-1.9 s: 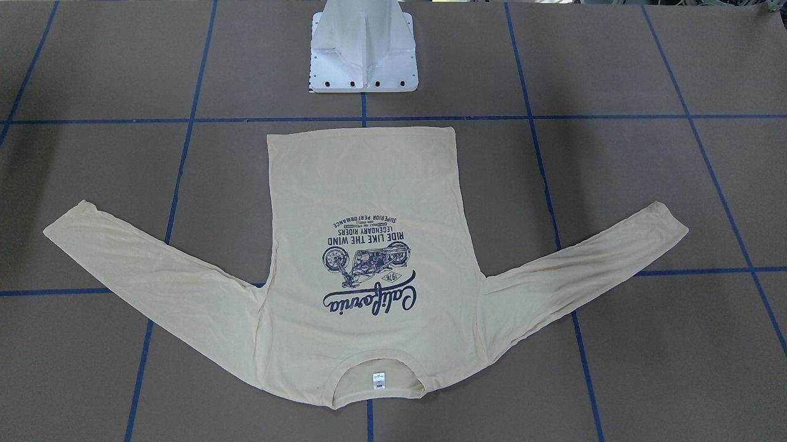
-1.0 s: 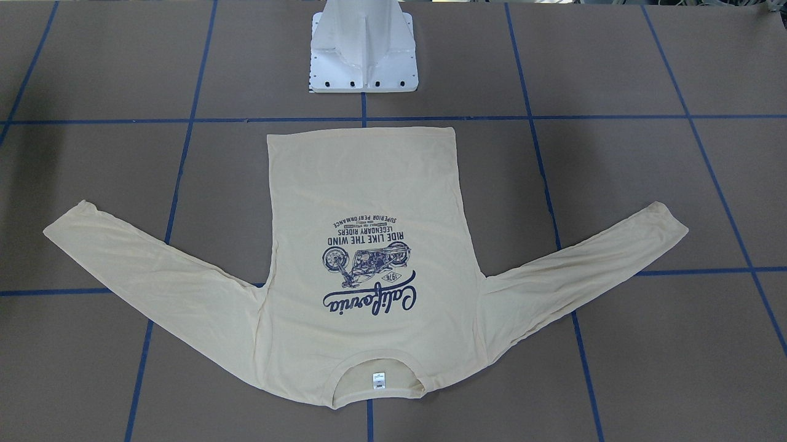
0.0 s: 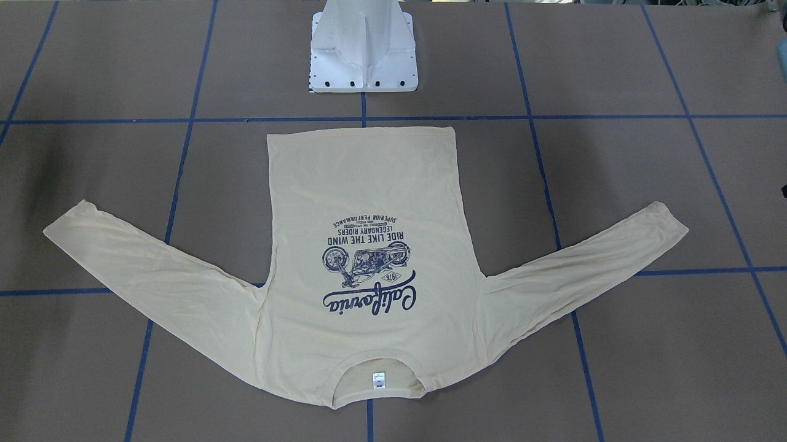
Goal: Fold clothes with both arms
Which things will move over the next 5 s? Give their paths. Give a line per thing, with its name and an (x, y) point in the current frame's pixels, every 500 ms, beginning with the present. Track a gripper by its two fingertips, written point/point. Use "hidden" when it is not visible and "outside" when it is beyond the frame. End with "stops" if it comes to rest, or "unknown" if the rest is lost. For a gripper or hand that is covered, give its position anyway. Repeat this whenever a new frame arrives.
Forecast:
robot's left gripper: outside/(786, 196) outside/(771, 200) outside/(764, 214) outside/(761, 211) outside/(753, 210) stops
robot's right gripper: outside (25, 230)/outside (37, 229)/outside (55, 221)/(10, 231) (76, 221)/(32, 231) (78, 222)/(35, 231) (78, 222)/(38, 230) (76, 223)/(40, 230) (75, 223)/(41, 230) (74, 224)/(42, 230) (69, 227)/(53, 230)

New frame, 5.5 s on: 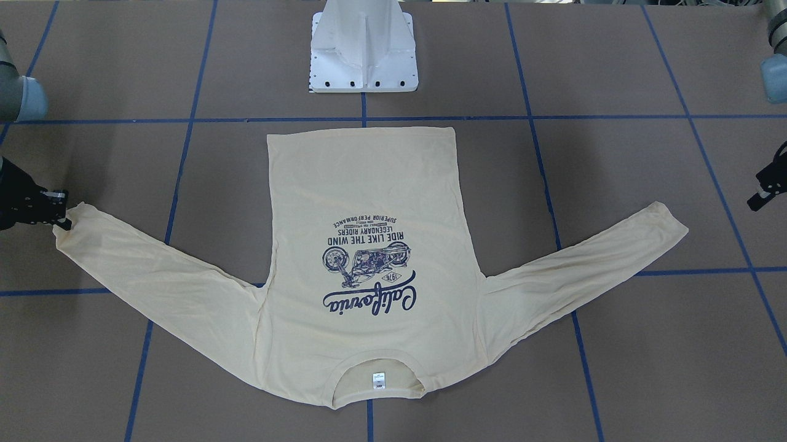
cream long-sleeve printed shirt: (368, 271) (373, 273) (378, 274) (387, 274) (392, 274) (395, 273) (398, 272) stops
robot's right gripper: (68, 227)/(68, 227) (109, 228)/(108, 228) (197, 245)/(197, 245) (258, 265)/(258, 265) (326, 279)/(325, 279) (393, 283)/(392, 283) (426, 283)/(425, 283) (438, 277)/(437, 278) (447, 266)/(446, 266) (450, 272)/(450, 272) (475, 266)/(459, 270)

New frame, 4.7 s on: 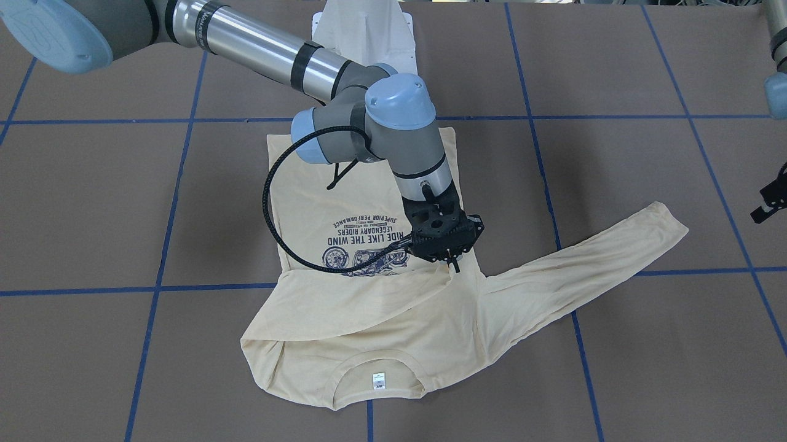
robot's left gripper: outside/(755, 221) outside/(756, 223) outside/(754, 227) (760, 240)/(719, 237) (716, 229)/(682, 234) (703, 215)/(670, 221) (688, 217)/(657, 223) (679, 217)/(650, 222) (669, 220)/(654, 223) (657, 220)/(656, 220) (630, 206)/(630, 206)
robot's right gripper: (455, 271)/(454, 271) (484, 265)/(455, 270) (488, 259)/(435, 268) (424, 248)/(372, 254) (346, 219)/(295, 224) (306, 207)/(255, 213) (303, 208)/(251, 213) stops

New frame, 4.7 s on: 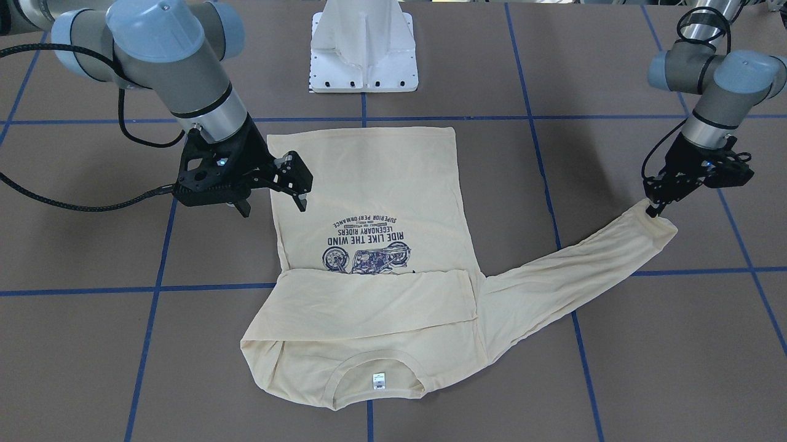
cream long-sleeve printed shirt: (401, 271) (396, 272) (388, 272) (379, 272) (371, 271) stops
robot's left gripper: (651, 216)/(650, 216) (612, 208)/(611, 208) (554, 235)/(553, 235) (483, 225)/(483, 225) (377, 171)/(376, 171) (350, 171)/(349, 171) (331, 206)/(330, 207) (324, 241)/(324, 241) (308, 224)/(307, 225) (309, 226)/(308, 227) (332, 201)/(311, 210)
robot's right gripper: (302, 209)/(251, 214) (291, 206)/(240, 210) (253, 195)/(201, 196) (237, 197)/(186, 196) stops

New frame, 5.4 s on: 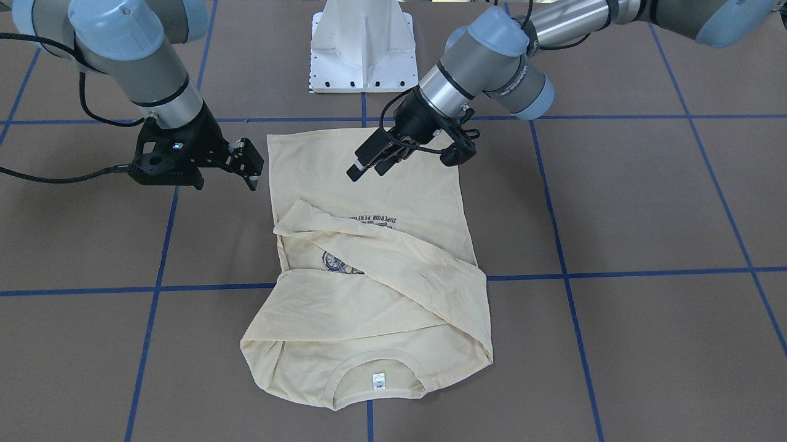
robot's left gripper: (375, 175)/(350, 179) (429, 153)/(402, 152) (442, 147)/(416, 141) (440, 144)/(414, 138) (438, 144)/(412, 138) (433, 144)/(407, 137) (430, 143)/(404, 136) (431, 144)/(404, 137) (438, 144)/(412, 140) (444, 130)/(414, 133) (449, 125)/(419, 130)
robot's right gripper: (253, 187)/(204, 187) (275, 158)/(230, 159) (286, 141)/(246, 144) (294, 136)/(256, 137) (296, 135)/(258, 136) (295, 137)/(258, 138) (293, 139)/(259, 140) (281, 142)/(274, 142) stops

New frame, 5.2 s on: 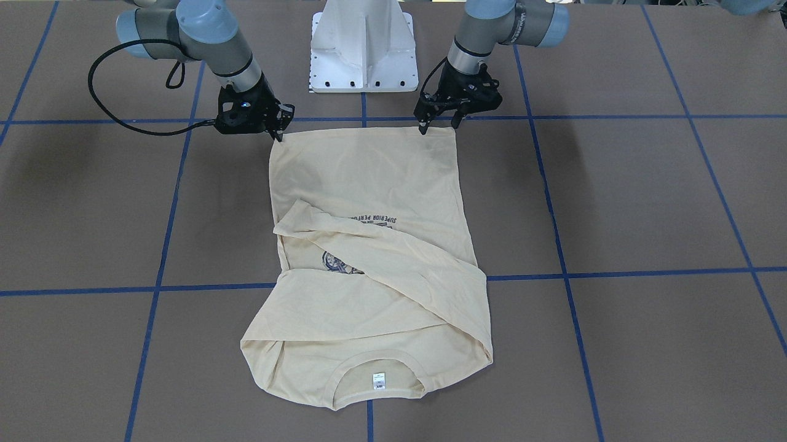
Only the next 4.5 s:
cream long-sleeve printed shirt: (370, 271) (370, 271) (370, 271) (370, 271) (369, 270) (364, 264) (359, 258) (352, 236) stops
robot's left gripper: (452, 128)/(422, 133) (456, 132)/(426, 136) (459, 132)/(430, 137) (455, 134)/(436, 138) (445, 134)/(440, 135) (439, 129)/(438, 129) (434, 115)/(433, 115) (422, 90)/(421, 90) (418, 79)/(417, 79) (445, 114)/(443, 114)
robot's right gripper: (280, 140)/(279, 140) (279, 140)/(278, 141) (279, 140)/(278, 140) (279, 141)/(278, 141) (278, 141)/(277, 141) (276, 140)/(275, 140) (258, 121)/(257, 121) (257, 98)/(257, 98) (257, 113)/(256, 113) (236, 180)/(235, 180)

